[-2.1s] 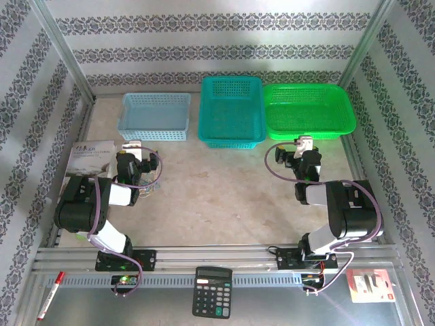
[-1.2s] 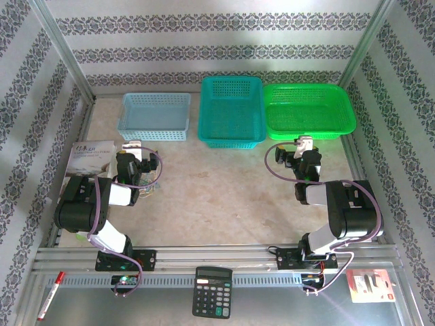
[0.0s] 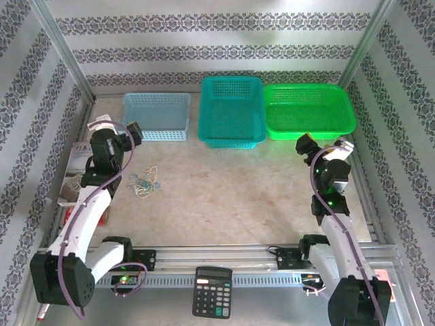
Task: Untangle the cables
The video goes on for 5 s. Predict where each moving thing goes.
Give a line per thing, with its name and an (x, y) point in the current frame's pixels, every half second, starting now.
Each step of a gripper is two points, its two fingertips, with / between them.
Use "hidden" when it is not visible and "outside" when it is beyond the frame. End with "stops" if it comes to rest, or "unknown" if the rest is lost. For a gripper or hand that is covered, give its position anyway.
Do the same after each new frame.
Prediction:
tangled multicolored cable bundle: (145, 183) (145, 183) (146, 184) (179, 189) (198, 191) (201, 191) (201, 191) (201, 191) (203, 192) (212, 187) (215, 178)
yellow cable: (145, 184) (145, 184) (147, 185) (180, 190) (201, 191) (205, 191) (205, 191) (205, 191) (207, 190) (212, 179) (212, 169)
white cable: (144, 185) (144, 185) (146, 186) (177, 191) (197, 192) (200, 192) (200, 192) (200, 192) (202, 192) (213, 188) (216, 179)
robot's left gripper: (107, 133)/(132, 125) (122, 169)/(143, 158) (136, 178)/(155, 166) (173, 180)/(192, 172) (199, 167)/(217, 161) (171, 155)/(192, 149) (157, 161)/(178, 153) (158, 161)/(178, 153) (159, 162)/(179, 153) (164, 164)/(184, 159) (182, 165)/(201, 167)
robot's right gripper: (306, 134)/(324, 145) (238, 163)/(258, 163) (237, 169)/(259, 168) (240, 167)/(263, 165) (239, 166)/(257, 164) (214, 177)/(228, 172) (208, 176)/(219, 171) (212, 175)/(218, 172) (215, 169)/(216, 169) (213, 146)/(213, 146) (210, 138)/(210, 138)

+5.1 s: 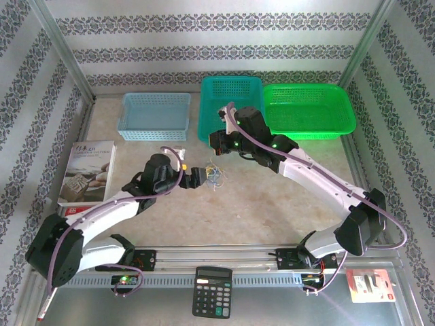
tangled multicolored cable bundle: (215, 176) (213, 178) (211, 182) (210, 185) stops
yellow cable: (212, 167) (210, 163) (207, 132) (242, 95) (276, 95) (292, 115) (293, 119) stops
white cable: (216, 177) (213, 180) (212, 184) (211, 185) (210, 184) stops
robot's left gripper: (187, 167)/(206, 171) (203, 158)/(220, 165) (203, 168)/(214, 172) (200, 165)/(217, 170) (200, 147)/(220, 153) (199, 145)/(220, 150) (199, 143)/(219, 147) (192, 149)/(213, 150) (184, 160)/(206, 160) (187, 171)/(209, 171) (176, 182)/(199, 183)
robot's right gripper: (210, 138)/(210, 138) (209, 139)/(209, 139) (218, 110)/(219, 110) (268, 75)/(268, 75) (308, 66)/(308, 67) (310, 79)/(312, 80) (300, 81)/(313, 88) (262, 108)/(277, 112) (228, 163)/(248, 162) (232, 167)/(254, 166) (224, 181)/(235, 179)

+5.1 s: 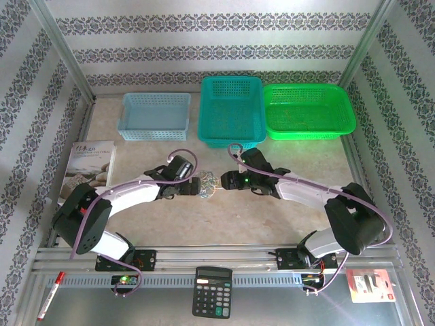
tangled multicolored cable bundle: (207, 185) (207, 185) (207, 185) (206, 185) (206, 185) (210, 184) (214, 184) (219, 183) (221, 181) (221, 177) (219, 183)
white cable: (207, 184) (207, 184) (207, 185) (206, 185) (206, 185) (210, 185) (214, 184) (219, 184) (221, 183) (221, 179) (218, 184)
robot's left gripper: (172, 185)/(195, 186) (169, 177)/(193, 178) (175, 180)/(198, 181) (171, 183)/(194, 184) (170, 185)/(193, 186) (171, 185)/(193, 186) (170, 183)/(193, 183) (180, 173)/(202, 174) (196, 176)/(217, 178) (185, 181)/(207, 183) (180, 173)/(203, 174)
robot's right gripper: (223, 181)/(235, 180) (220, 180)/(229, 179) (220, 184)/(228, 183) (217, 182)/(225, 181) (220, 182)/(222, 182) (224, 175)/(225, 175) (229, 171)/(229, 171) (230, 177)/(230, 177) (228, 172)/(228, 172) (233, 155)/(233, 155) (221, 183)/(224, 182)

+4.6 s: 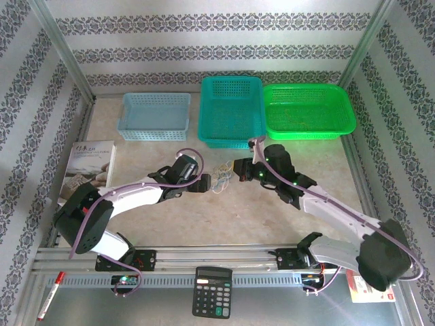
robot's left gripper: (184, 179)/(206, 181) (180, 172)/(203, 172) (181, 173)/(204, 174) (187, 176)/(209, 177) (200, 180)/(221, 183) (194, 182)/(216, 184) (179, 179)/(202, 180) (177, 177)/(200, 176) (180, 176)/(202, 174) (174, 172)/(196, 167) (175, 171)/(196, 165)
robot's right gripper: (232, 163)/(232, 163) (219, 182)/(227, 180) (229, 174)/(240, 173) (229, 181)/(229, 181) (228, 178)/(228, 178) (228, 154)/(228, 154) (229, 160)/(230, 160) (230, 172)/(233, 171) (235, 174)/(243, 173) (217, 173)/(223, 172) (217, 171)/(223, 171)

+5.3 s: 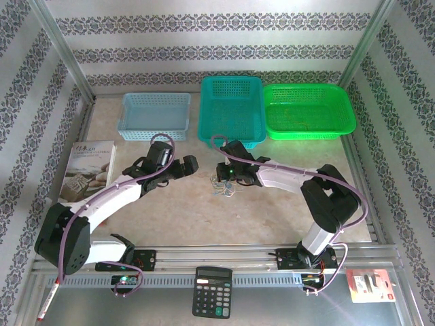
tangled multicolored cable bundle: (224, 184) (220, 185) (220, 185) (222, 184) (225, 183) (225, 183) (225, 183) (225, 183) (225, 183) (224, 181) (220, 176)
white cable: (223, 184) (219, 181) (220, 181) (222, 179) (227, 180) (225, 183) (225, 183) (225, 183) (225, 183) (222, 179) (218, 171)
robot's left gripper: (174, 170)/(195, 164) (179, 168)/(198, 160) (187, 168)/(204, 160) (191, 165)/(206, 157) (182, 167)/(200, 159) (191, 164)/(206, 161) (199, 166)/(210, 166) (203, 166)/(209, 166) (205, 165)/(210, 165) (206, 160)/(206, 160) (209, 148)/(209, 148)
robot's right gripper: (219, 172)/(219, 172) (220, 167)/(221, 167) (223, 165)/(223, 165) (228, 160)/(229, 160) (240, 163)/(242, 162) (243, 166)/(253, 165) (240, 169)/(250, 168) (233, 173)/(243, 171) (227, 169)/(238, 168) (223, 168)/(234, 166) (218, 166)/(230, 162)

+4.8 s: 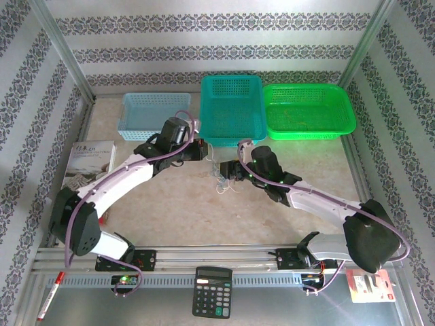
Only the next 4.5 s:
tangled multicolored cable bundle: (223, 179) (218, 173) (222, 171) (223, 166) (226, 167) (218, 166) (197, 164) (192, 165) (195, 168) (217, 160)
white cable: (219, 173) (218, 169) (221, 160) (220, 133) (214, 118) (200, 106) (186, 102) (190, 101) (200, 96) (203, 88)
robot's left gripper: (208, 149)/(208, 149) (212, 146)/(212, 146) (218, 136)/(218, 136) (213, 90)/(213, 90) (193, 51)/(193, 51) (174, 4)/(174, 4) outside (178, 2)/(178, 2) (192, 5)/(192, 5) outside
robot's right gripper: (221, 164)/(233, 162) (213, 168)/(225, 163) (210, 161)/(222, 158) (221, 169)/(230, 168) (223, 173)/(235, 172) (224, 173)/(237, 173) (225, 173)/(238, 173) (209, 161)/(222, 157) (192, 144)/(207, 140) (219, 163)/(227, 162)

